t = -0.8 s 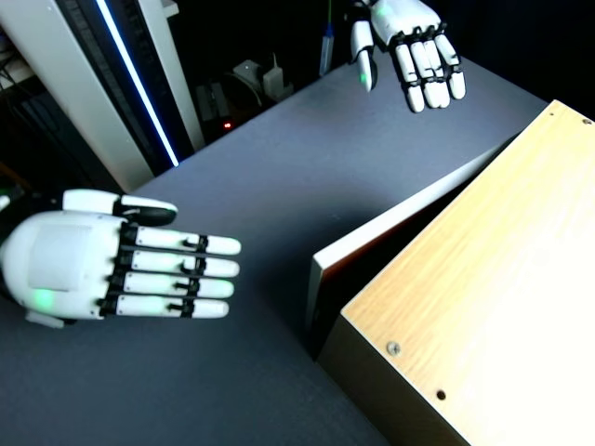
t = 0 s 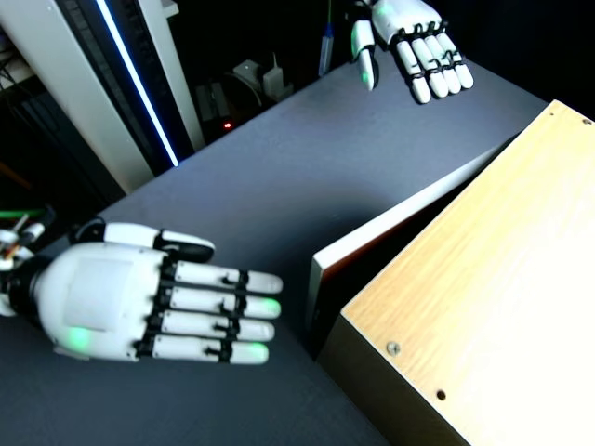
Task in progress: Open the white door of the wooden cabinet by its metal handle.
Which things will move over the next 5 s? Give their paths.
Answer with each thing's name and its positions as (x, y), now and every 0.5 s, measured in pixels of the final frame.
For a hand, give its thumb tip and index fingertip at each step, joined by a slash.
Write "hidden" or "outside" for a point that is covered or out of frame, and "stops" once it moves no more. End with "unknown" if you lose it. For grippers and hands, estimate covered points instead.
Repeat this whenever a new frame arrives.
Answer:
white cabinet door with brown inner face: (391, 242) (391, 242) (391, 242) (388, 233) (380, 208) (378, 181) (380, 161) (381, 160) (381, 160) (384, 158) (396, 146)
left robot hand: (211, 250)/(280, 284) (226, 256)/(296, 296) (241, 262)/(311, 309) (249, 254)/(321, 299) (245, 224)/(320, 258) (236, 201)/(313, 226) (224, 182)/(300, 198) (222, 161)/(297, 170) (231, 149)/(302, 153) (240, 136)/(307, 136) (253, 119)/(315, 115)
right robot hand: (371, 88)/(425, 101) (371, 88)/(424, 102) (371, 88)/(423, 102) (371, 88)/(423, 102) (370, 88)/(422, 102) (370, 87)/(422, 100) (370, 86)/(422, 99) (369, 85)/(422, 97) (364, 84)/(425, 95) (361, 82)/(427, 93) (361, 79)/(426, 91)

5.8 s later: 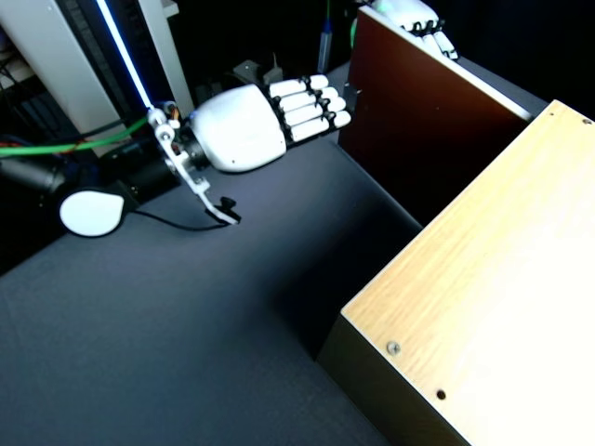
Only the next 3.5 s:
white cabinet door with brown inner face: (416, 128) (418, 128) (412, 130) (404, 133) stops
left robot hand: (272, 91)/(326, 81) (274, 87)/(329, 74) (270, 98)/(335, 86) (263, 117)/(341, 109) (256, 126)/(332, 122) (249, 136)/(324, 135) (229, 144)/(301, 152) (210, 151)/(279, 167)
right robot hand: (361, 74)/(424, 87) (361, 74)/(427, 87) (365, 72)/(428, 85) (369, 68)/(429, 81) (370, 68)/(429, 80) (370, 69)/(429, 79) (370, 66)/(428, 74) (369, 62)/(428, 70)

